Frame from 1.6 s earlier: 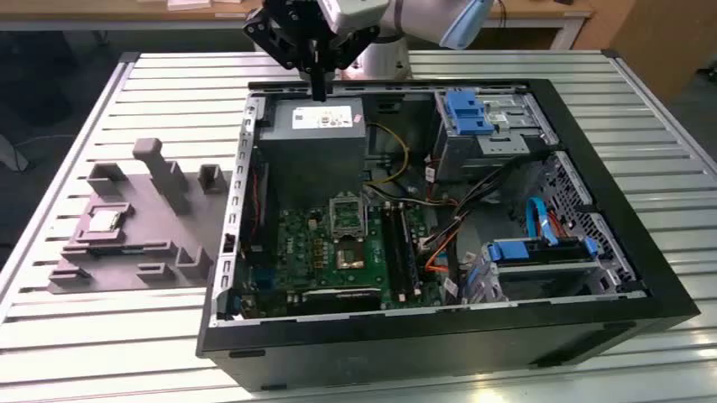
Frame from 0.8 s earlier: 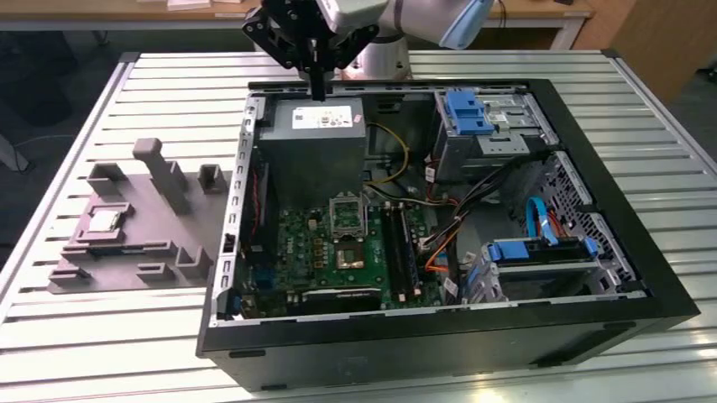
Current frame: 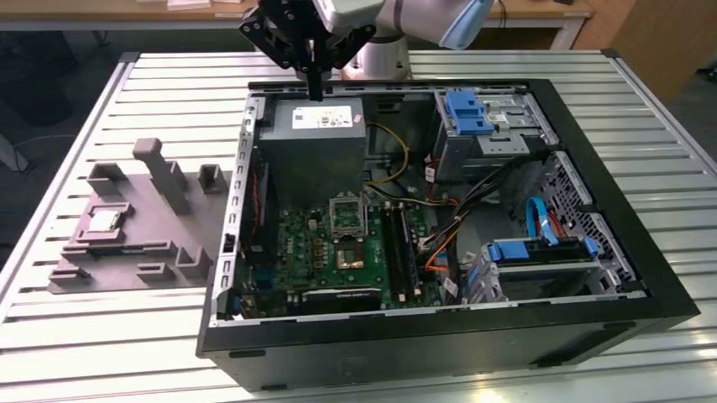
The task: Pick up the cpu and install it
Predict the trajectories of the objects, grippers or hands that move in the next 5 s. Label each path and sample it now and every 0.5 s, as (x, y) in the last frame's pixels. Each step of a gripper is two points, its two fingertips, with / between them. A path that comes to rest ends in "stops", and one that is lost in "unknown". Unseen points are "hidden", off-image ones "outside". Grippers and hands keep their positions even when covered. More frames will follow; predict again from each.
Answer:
gripper: (318, 100)/(318, 100) (318, 100)/(317, 100) (313, 100)/(313, 100) (311, 101)/(310, 101) (310, 101)/(310, 101) (309, 101)/(309, 101) (308, 102)/(307, 102) stops

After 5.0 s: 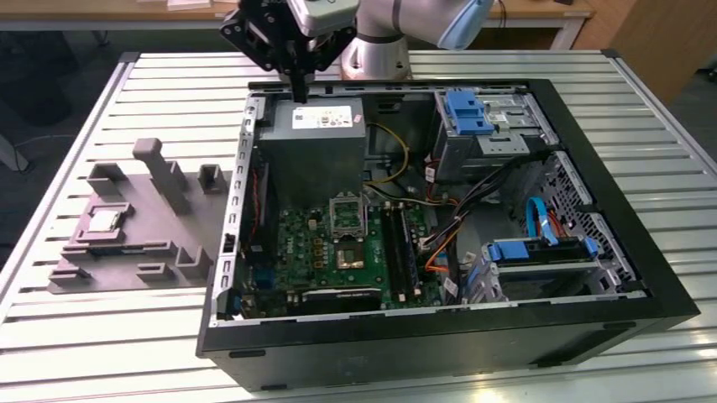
gripper: (302, 102)/(302, 102) (302, 102)/(301, 102) (300, 102)/(299, 102) (299, 102)/(299, 102) (298, 102)/(298, 102) (297, 102)/(296, 102) (294, 102)/(293, 102) (291, 103)/(291, 103) (290, 103)/(290, 103) (284, 103)/(284, 103) (281, 103)/(281, 103)

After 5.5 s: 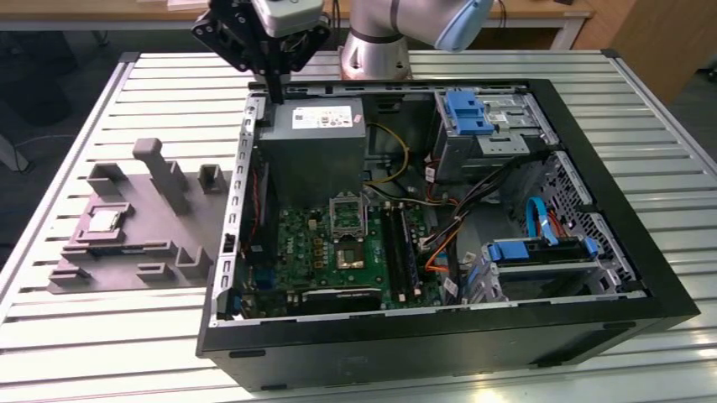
gripper: (280, 103)/(280, 103) (278, 103)/(277, 103) (275, 103)/(275, 103) (272, 104)/(271, 104) (269, 104)/(268, 104) (267, 104)/(267, 104) (266, 104)/(266, 104) (265, 104)/(265, 104) stops

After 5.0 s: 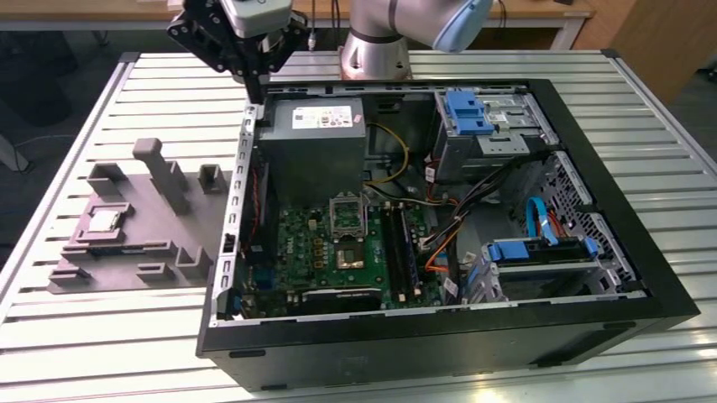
gripper: (261, 104)/(260, 104) (258, 104)/(258, 104) (257, 104)/(256, 104) (255, 104)/(255, 104) (254, 104)/(253, 104) (254, 104)/(253, 104) (249, 105)/(248, 105) (246, 105)/(246, 105) (246, 105)/(246, 105) (244, 105)/(244, 105) (240, 105)/(239, 105)

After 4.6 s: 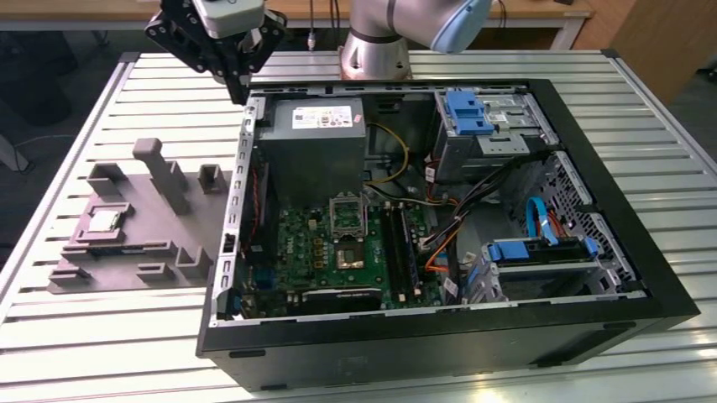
gripper: (243, 105)/(243, 105) (239, 105)/(239, 105) (236, 105)/(235, 105) (234, 105)/(234, 105) (233, 105)/(233, 105) (233, 105)/(232, 105) (231, 106)/(231, 106) stops

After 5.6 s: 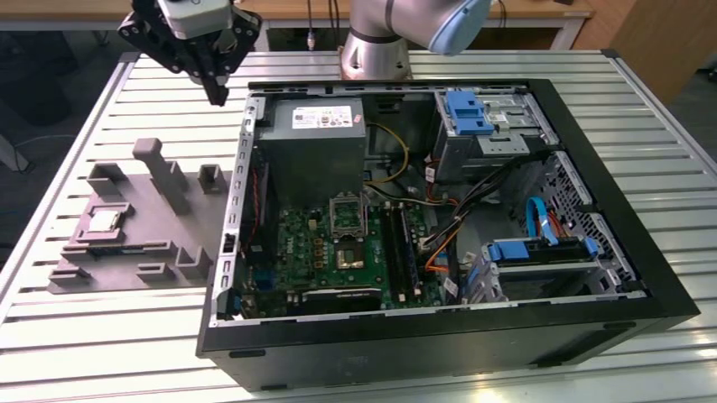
gripper: (223, 106)/(222, 106) (220, 106)/(219, 106) (217, 106)/(216, 106) (216, 107)/(215, 107) (214, 107)/(214, 107) (212, 107)/(212, 107) stops

